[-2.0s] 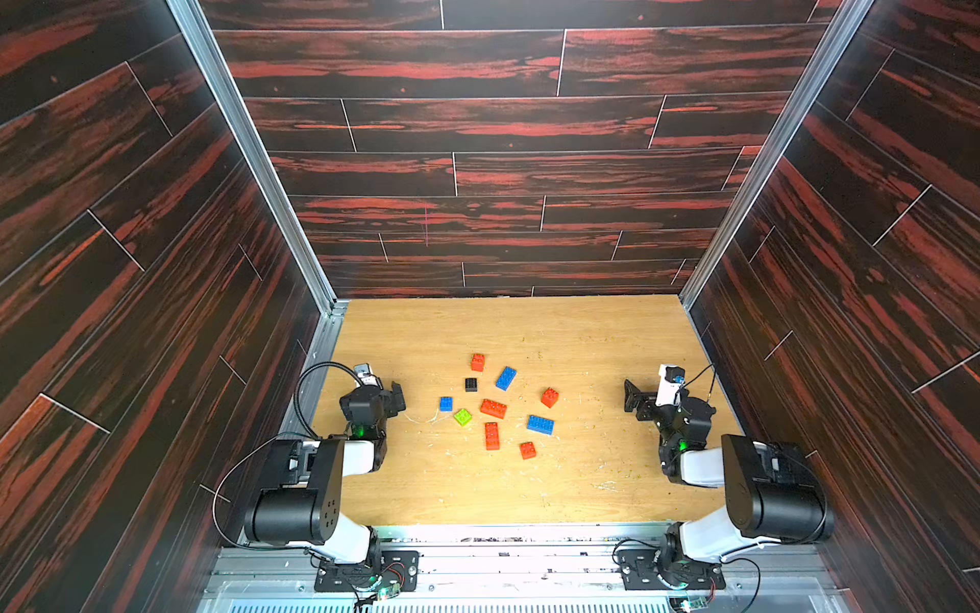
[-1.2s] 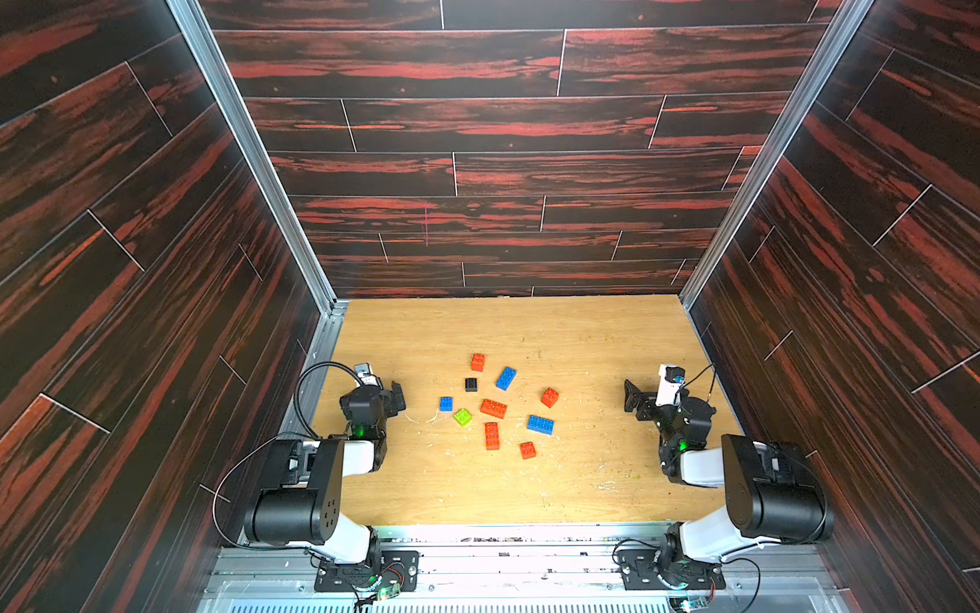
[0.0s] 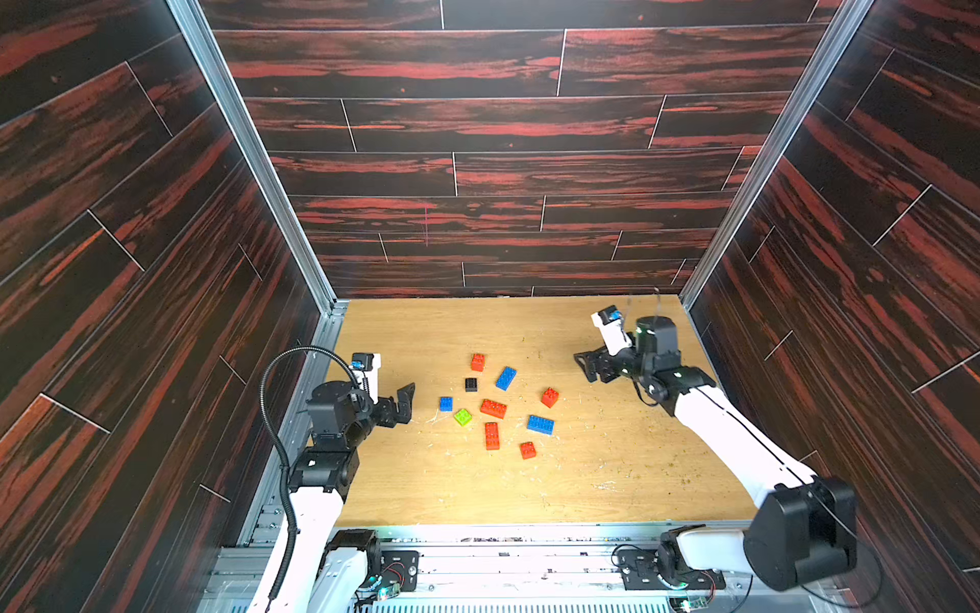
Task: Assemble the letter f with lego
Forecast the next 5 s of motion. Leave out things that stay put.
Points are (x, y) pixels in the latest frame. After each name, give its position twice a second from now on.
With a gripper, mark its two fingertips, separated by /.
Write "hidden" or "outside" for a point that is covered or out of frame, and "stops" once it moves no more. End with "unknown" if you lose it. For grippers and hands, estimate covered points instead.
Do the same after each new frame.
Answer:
small red brick: (550, 397) (550, 397) (550, 397) (550, 397) (550, 397) (549, 397) (546, 396) (536, 403) (521, 416) (516, 423) (515, 426)
robot's left gripper: (372, 381)/(412, 386) (379, 412)/(418, 419) (389, 420)/(427, 432) (391, 421)/(429, 433) stops
robot's right gripper: (574, 357)/(603, 343) (551, 392)/(572, 378) (548, 400)/(567, 388) (543, 395)/(561, 385) (541, 399)/(556, 390) (545, 398)/(555, 392) (542, 394)/(552, 390) (527, 405)/(538, 402) (512, 416)/(523, 413) (511, 420)/(522, 419) (507, 422)/(519, 421)

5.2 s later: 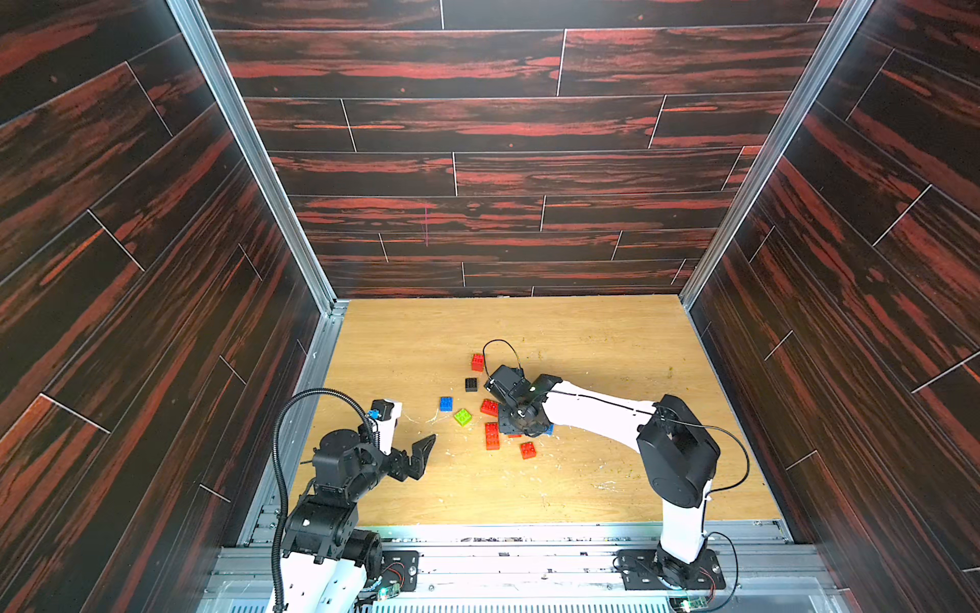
robot's right gripper: (509, 425)/(521, 424) (510, 426)/(522, 426) (503, 432)/(527, 432) (499, 429)/(522, 417) (541, 437)/(551, 414) (544, 422)/(549, 401) (539, 420)/(543, 402) (538, 424)/(542, 406) (536, 426)/(539, 410) stops

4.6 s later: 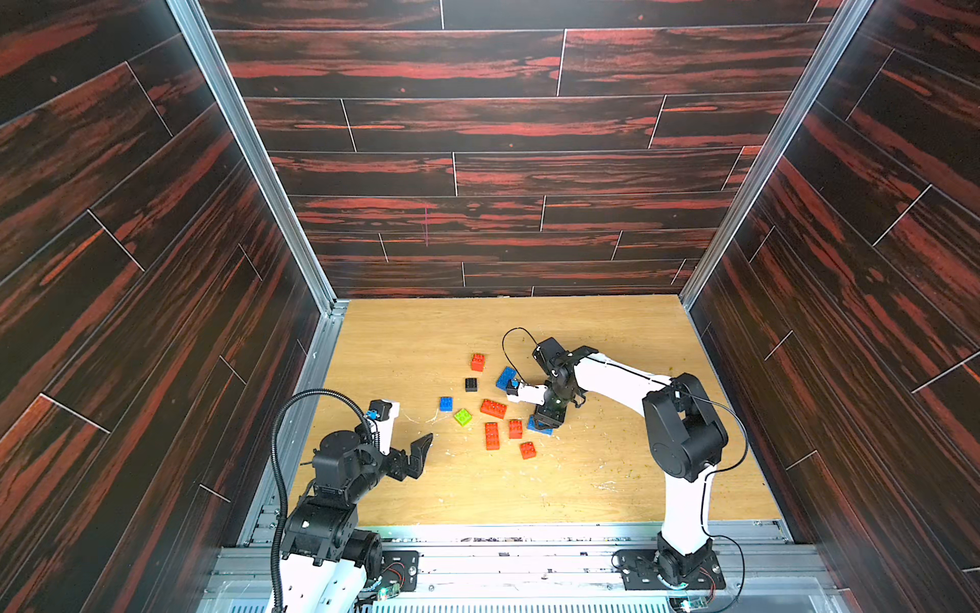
long blue brick: (541, 425) (541, 425) (541, 425) (541, 425) (537, 420) (534, 402) (523, 408) (519, 413) (516, 417) stops
robot's right gripper: (538, 428)/(542, 413) (536, 430)/(540, 415) (537, 431)/(542, 417) (539, 432)/(542, 422) (538, 426)/(541, 416) (534, 409)/(534, 398) (523, 417)/(522, 405) (520, 420)/(519, 408) (516, 424)/(516, 412) (516, 431)/(516, 420) (518, 432)/(518, 421)

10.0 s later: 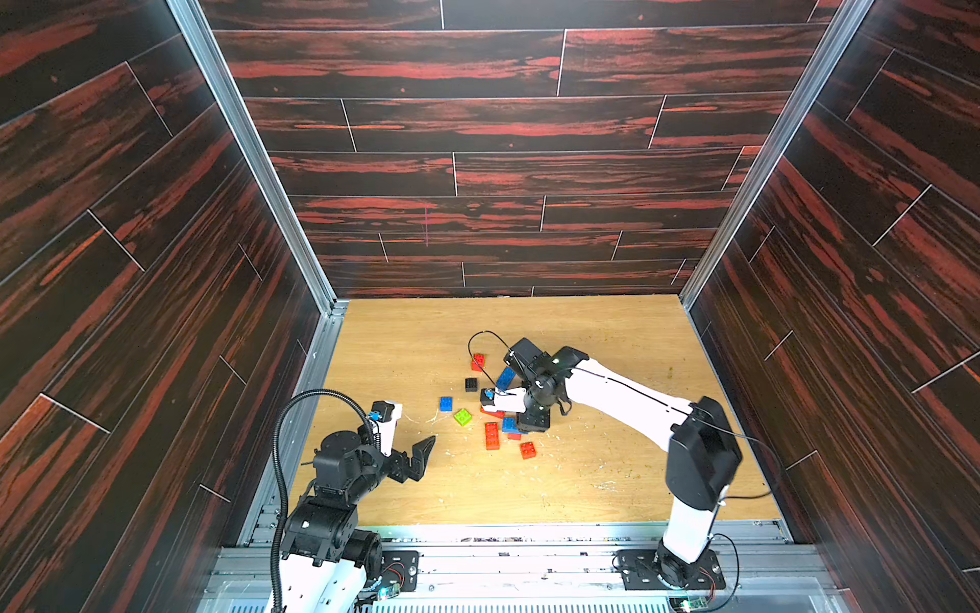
small red square brick: (528, 451) (528, 451) (528, 451) (528, 451) (528, 451) (528, 451) (529, 451) (523, 431) (517, 414) stops
robot's right gripper: (522, 432)/(523, 411) (536, 457)/(534, 435) (531, 460)/(528, 438) (527, 462)/(524, 441) (526, 461)/(523, 441) (527, 463)/(524, 443) (527, 461)/(526, 448) (520, 442)/(519, 430) (509, 419)/(509, 407) stops

